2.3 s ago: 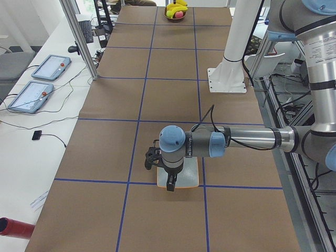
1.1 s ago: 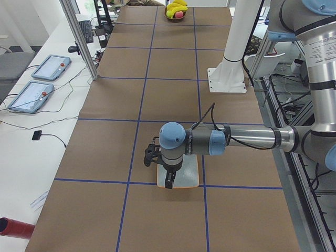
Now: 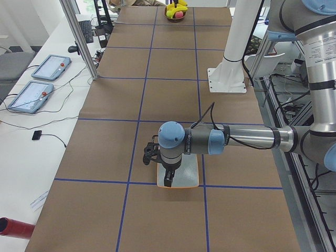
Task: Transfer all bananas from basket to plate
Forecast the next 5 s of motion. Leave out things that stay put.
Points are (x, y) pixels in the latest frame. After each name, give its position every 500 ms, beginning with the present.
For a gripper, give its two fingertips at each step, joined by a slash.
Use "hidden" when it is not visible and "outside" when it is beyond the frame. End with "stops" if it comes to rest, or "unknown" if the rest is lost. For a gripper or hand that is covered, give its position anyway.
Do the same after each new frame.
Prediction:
long yellow banana: (175, 6) (175, 6) (175, 6) (175, 6) (173, 4) (171, 2) (164, 10) (155, 22) (151, 34) (155, 46) (161, 53)
robot's left gripper: (169, 183)/(174, 164) (169, 183)/(174, 164) (169, 182)/(173, 164) (169, 182)/(173, 163) (169, 181)/(173, 163) (167, 180)/(172, 161) (154, 170)/(161, 152) (139, 156)/(149, 140) (129, 141)/(139, 126) (133, 113)/(142, 100) (146, 79)/(153, 66)
robot's right gripper: (176, 11)/(171, 7) (177, 13)/(173, 10) (177, 14)/(174, 12) (176, 14)/(174, 13) (172, 11)/(171, 9) (163, 5)/(161, 3) (155, 7)/(154, 6) (148, 21)/(147, 19) (146, 34)/(146, 33) (150, 45)/(151, 45) (157, 53)/(159, 54)

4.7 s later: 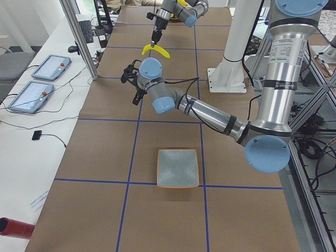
long yellow banana: (156, 50) (164, 55) (165, 56) (165, 56) (165, 57) (166, 58) (167, 74) (170, 99) (175, 131) (179, 153) (181, 165)
robot's left gripper: (137, 101)/(145, 87) (151, 73)/(158, 59) (162, 68)/(169, 55) (169, 66)/(177, 53) (173, 62)/(177, 56) (174, 62)/(177, 57) (174, 77)/(176, 72) (177, 104)/(180, 98) (185, 138)/(189, 133) (186, 165)/(189, 160) (184, 175)/(190, 168)
robot's right gripper: (152, 48)/(154, 48) (159, 54)/(160, 55) (161, 54)/(162, 55) (161, 53)/(162, 54) (161, 53)/(162, 54) (160, 46)/(162, 49) (154, 41)/(155, 43) (152, 39)/(152, 37) (153, 32)/(152, 29) (155, 23)/(153, 19) (160, 16)/(157, 12)

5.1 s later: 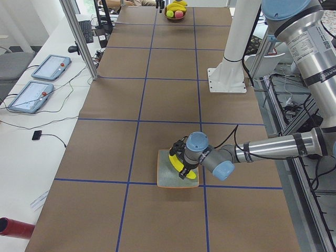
robot's left gripper: (183, 176)/(190, 168) (169, 173)/(180, 161) (156, 162)/(167, 149) (154, 160)/(165, 147) (153, 158)/(164, 145) (153, 153)/(165, 141) (153, 151)/(165, 139) (152, 150)/(164, 138) (151, 147)/(164, 135) stops
robot's right gripper: (161, 15)/(157, 11) (163, 13)/(160, 8) (169, 7)/(166, 3) outside (185, 2)/outside (184, 1)/outside (181, 2)/(186, 1) (178, 3)/(184, 2) (180, 6)/(186, 4) (182, 7)/(186, 6) (180, 6)/(183, 5)

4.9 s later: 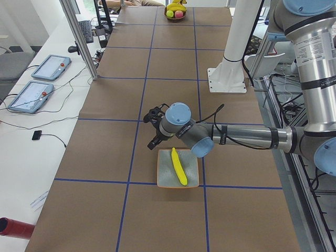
curved golden banana: (179, 1) (176, 0) hidden hidden hidden (142, 18) (145, 31) (150, 38) (154, 44) (159, 47) (162, 48)
robot's left gripper: (152, 147)/(164, 135) (154, 149)/(166, 137) (154, 150)/(166, 138) (147, 138)/(157, 125) (144, 115)/(152, 101) (146, 92)/(149, 77) (144, 71)/(142, 55) (147, 60)/(141, 45) (152, 58)/(145, 44) (155, 56)/(148, 43) (159, 58)/(153, 46)
robot's right gripper: (181, 6)/(183, 6) (176, 0)/outside outside outside (151, 4)/(150, 3) (149, 21)/(147, 20) (152, 36)/(149, 34) (157, 46)/(154, 43) (163, 51)/(161, 47) (166, 52)/(163, 48) (168, 53)/(165, 48)

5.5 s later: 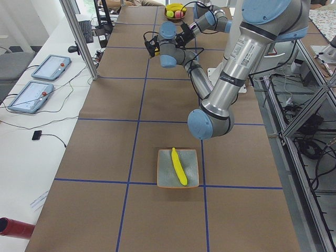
curved golden banana: (166, 48) (167, 49) (170, 61) (173, 82) (177, 103) hidden hidden hidden (175, 154) (170, 152) (164, 150)
robot's left gripper: (162, 56)/(158, 49) (163, 56)/(160, 51) (165, 64)/(162, 59) (172, 86)/(170, 80) (178, 106)/(178, 100) (178, 131)/(180, 124) (182, 148)/(184, 141) (181, 154)/(183, 147) (174, 154)/(176, 147) (169, 151)/(171, 144) (158, 146)/(160, 139)
robot's right gripper: (169, 54)/(166, 49) (172, 53)/(166, 43) (167, 49)/(160, 39) (156, 43)/(150, 35) (148, 34)/(143, 28) (145, 26)/(140, 21) (144, 21)/(140, 17) stops

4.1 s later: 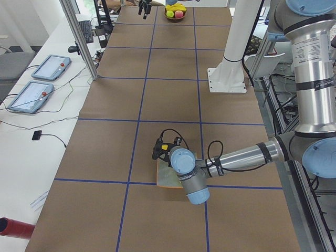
curved golden banana: (175, 154) (168, 151) (162, 149) (160, 153) (161, 162) (156, 160) (154, 158) (159, 160) (169, 162) hidden hidden
robot's left gripper: (172, 154)/(174, 146) (166, 150)/(168, 142) (155, 147)/(157, 139) (153, 156)/(155, 149) (158, 164)/(160, 156) (156, 165)/(158, 157) (151, 158)/(152, 150) (152, 161)/(154, 151) (153, 164)/(156, 151) (152, 164)/(156, 146) (146, 157)/(153, 140)
robot's right gripper: (144, 21)/(140, 17) (144, 21)/(140, 17) (144, 21)/(140, 17) (144, 22)/(139, 18) (144, 22)/(139, 18) (144, 22)/(139, 18) (144, 22)/(139, 18) (144, 22)/(139, 18) (144, 22)/(139, 18) (143, 21)/(139, 17) (144, 11)/(141, 7)

